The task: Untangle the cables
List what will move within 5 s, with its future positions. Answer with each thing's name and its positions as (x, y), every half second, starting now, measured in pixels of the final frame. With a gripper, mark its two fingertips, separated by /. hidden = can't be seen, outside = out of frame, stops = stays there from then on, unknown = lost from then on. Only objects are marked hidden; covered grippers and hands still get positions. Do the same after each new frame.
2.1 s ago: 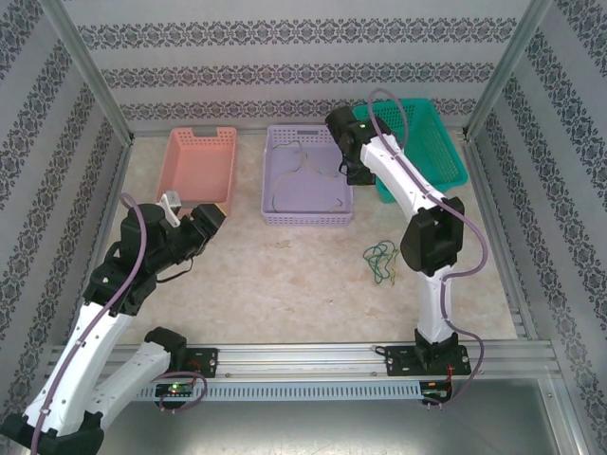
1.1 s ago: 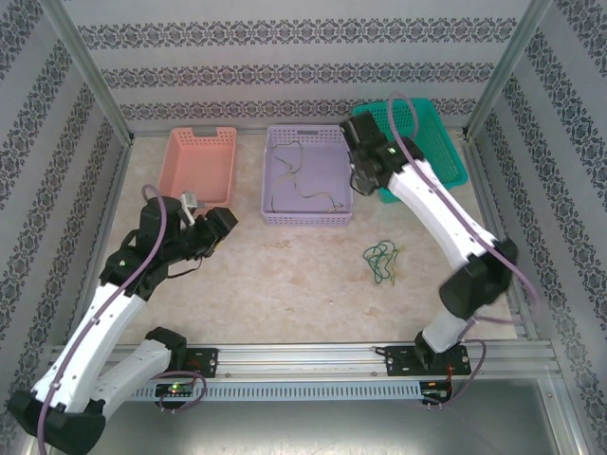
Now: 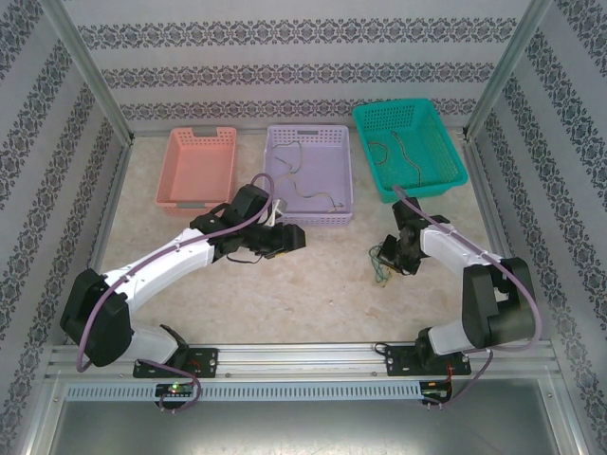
green cable: (381, 262) (342, 247) (327, 243) (324, 242) (334, 238) (365, 244) (349, 231) (332, 219) (321, 205) (312, 188) (310, 186)
green cable: (383, 261) (344, 248) (330, 245) (327, 245) (347, 231) (378, 248) (365, 241) (351, 234) (338, 224) (325, 198) (326, 175)
yellow cable: (387, 268) (354, 253) (340, 249) (337, 249) (359, 238) (383, 240) (370, 233) (357, 227) (343, 214) (333, 196) (333, 181)
robot's left gripper: (293, 249)/(306, 245) (300, 237)/(315, 232) (308, 245)/(316, 241) (312, 247)/(314, 246) (292, 241)/(292, 241) (260, 240)/(261, 240) (287, 248)/(297, 241) (292, 251)/(305, 239) (310, 250)/(316, 231) (308, 249)/(312, 230) (304, 225)/(317, 214)
robot's right gripper: (387, 266)/(388, 266) (351, 249)/(352, 249) (337, 248)/(338, 248) (334, 247)/(335, 247) (361, 236)/(362, 236) (389, 238)/(390, 238) (371, 236)/(372, 237) (361, 227)/(362, 228) (349, 220)/(350, 221) (338, 200)/(339, 201) (334, 186)/(335, 187)

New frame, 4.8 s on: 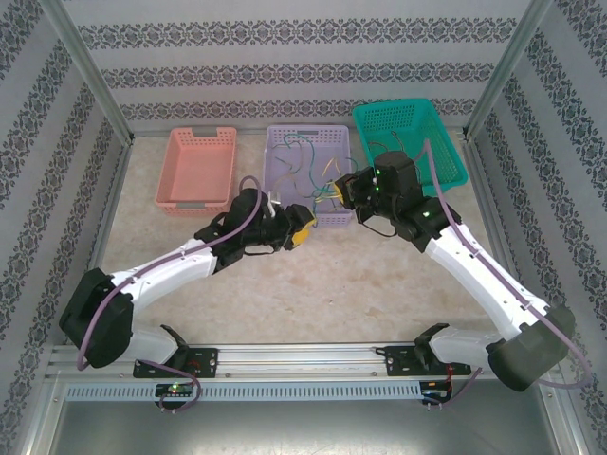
green cable: (312, 184) (308, 189) (304, 194) (300, 199) (299, 212) (305, 218) (306, 223) (312, 224) (318, 231) (312, 239) (293, 227)
green cable: (318, 176) (338, 173) (358, 169) (378, 166) (381, 202) (369, 264) stops
yellow cable: (328, 184) (340, 178) (353, 171) (365, 165) (389, 209) (383, 270) stops
robot's left gripper: (308, 232)/(316, 220) (303, 224)/(320, 218) (312, 219)/(323, 216) (313, 223)/(314, 223) (311, 237)/(312, 237) (318, 245)/(319, 245) (319, 248)/(319, 248) (313, 246)/(324, 245) (299, 216)/(314, 217) (297, 220)/(308, 222) (275, 196)/(276, 195)
robot's right gripper: (335, 186)/(336, 188) (332, 186)/(332, 187) (328, 186)/(328, 187) (371, 170)/(371, 171) (388, 221)/(388, 222) (363, 216)/(374, 223) (312, 218)/(321, 217) (323, 215)/(324, 215) (336, 218)/(337, 218) (327, 227)/(327, 227) (322, 231)/(323, 231)

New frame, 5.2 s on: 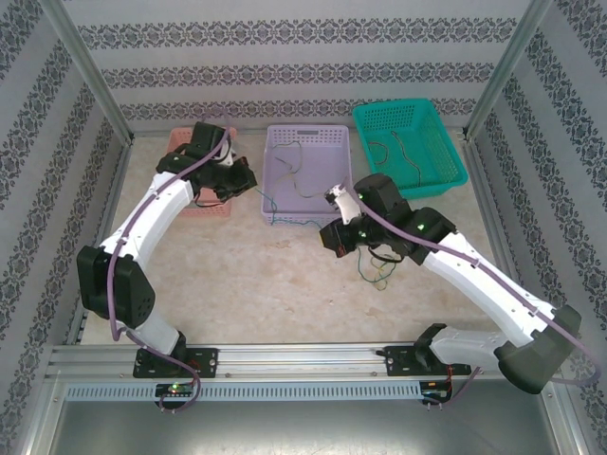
green cable: (282, 218) (265, 214) (254, 219) (274, 217) (261, 204) (248, 190) (225, 166) (198, 148) (195, 169) (190, 175) (188, 177)
robot's left gripper: (254, 185)/(255, 185) (226, 166)/(226, 166) (213, 172)/(219, 164) (214, 185)/(226, 167) (254, 223)/(260, 200) (261, 200)/(261, 200) (220, 163)/(220, 162) (189, 138)/(189, 138) (195, 172)/(195, 172) (190, 177)/(190, 176) (187, 186)/(190, 177)
robot's right gripper: (320, 238)/(320, 238) (301, 263)/(302, 263) (298, 248)/(298, 248) (300, 227)/(301, 227) (284, 224)/(285, 223) (287, 229)/(288, 229) (300, 229)/(315, 224) (310, 229)/(325, 225) (321, 231)/(335, 229) (323, 236)/(337, 234) (326, 239)/(340, 237)

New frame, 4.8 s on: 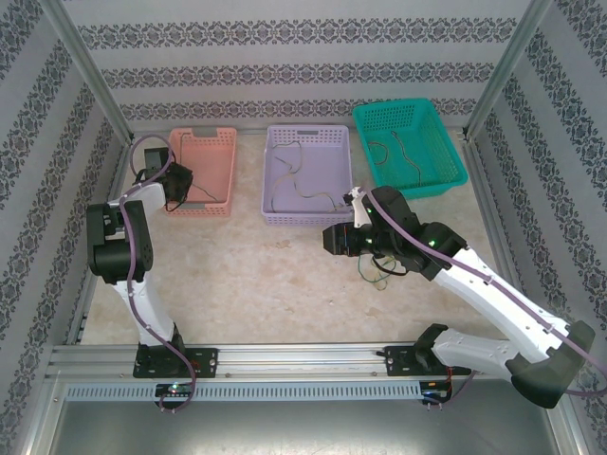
green cable: (370, 264) (370, 264) (370, 264) (365, 264) (360, 256) (356, 248) (353, 242) (349, 238) (323, 239) (271, 228) (279, 208)
yellow cable: (383, 270) (383, 270) (383, 270) (378, 267) (373, 255) (367, 243) (376, 226) (390, 208) (399, 198) (426, 206) (383, 253)
robot's left gripper: (188, 181)/(188, 180) (189, 186)/(194, 171) (215, 167)/(224, 151) (267, 246)/(281, 235) (307, 256)/(323, 248) (316, 258)/(333, 255) (327, 250)/(327, 250) (312, 268)/(313, 268) (275, 264)/(276, 264) (248, 235)/(249, 235) (272, 210)/(273, 210)
robot's right gripper: (324, 239)/(338, 237) (343, 234)/(359, 236) (383, 260)/(395, 273) (378, 262)/(378, 262) (371, 249)/(371, 250) (370, 243)/(370, 243) (372, 237)/(372, 238) (405, 195)/(405, 196) (427, 188)/(427, 189) (430, 184)/(431, 185) (387, 235)/(398, 248)

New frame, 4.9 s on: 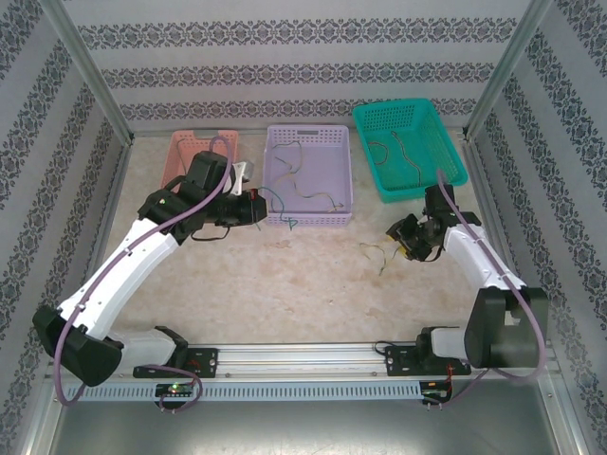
green cable: (276, 206) (290, 218) (304, 230) (318, 243) (322, 245) (334, 230) (338, 225) (333, 229) (332, 241) (336, 244) (324, 239)
robot's left gripper: (266, 211)/(267, 211) (285, 235)/(286, 235) (287, 262)/(288, 262) (296, 252)/(297, 252) (297, 253)/(298, 253) (310, 276)/(310, 276) (312, 277)/(320, 280) (293, 203)/(314, 215) (318, 223)/(335, 235) (327, 234)/(339, 244) (308, 216)/(327, 225)
robot's right gripper: (390, 237)/(399, 248) (371, 216)/(386, 229) (360, 233)/(379, 248) (353, 236)/(372, 252) (358, 235)/(359, 236) (386, 173)/(386, 174) (373, 156)/(373, 157) (371, 166)/(372, 167) (348, 168)/(349, 168) (343, 166)/(343, 166) (341, 172)/(342, 173)

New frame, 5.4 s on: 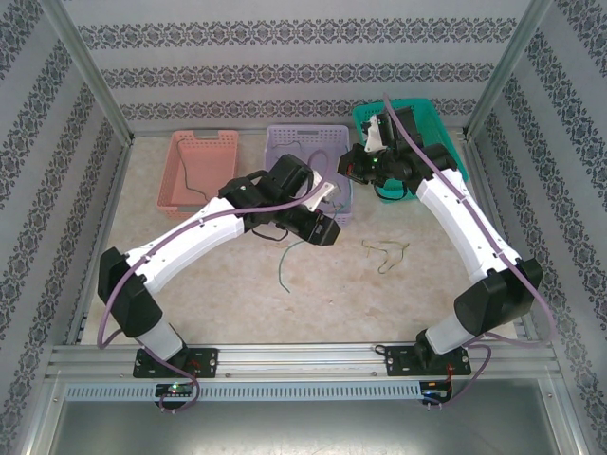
green cable: (311, 234) (303, 222) (214, 156) (200, 156) (200, 170) (206, 175) stops
robot's left gripper: (326, 231)/(338, 238) (317, 221)/(318, 221) (224, 157)/(225, 157) (198, 145)/(199, 145) (204, 162)/(204, 162) (201, 182)/(212, 175) (186, 135)/(200, 123) (232, 155)/(245, 145) (295, 247)/(309, 246) stops
robot's right gripper: (339, 170)/(340, 170) (334, 165)/(350, 172) (351, 174)/(368, 182) (354, 184)/(370, 192) (355, 195)/(371, 204) (355, 198)/(371, 206) (367, 198)/(383, 207) (402, 237)/(413, 252) (402, 242)/(413, 251) (387, 245)/(405, 242) (389, 250)/(403, 243)

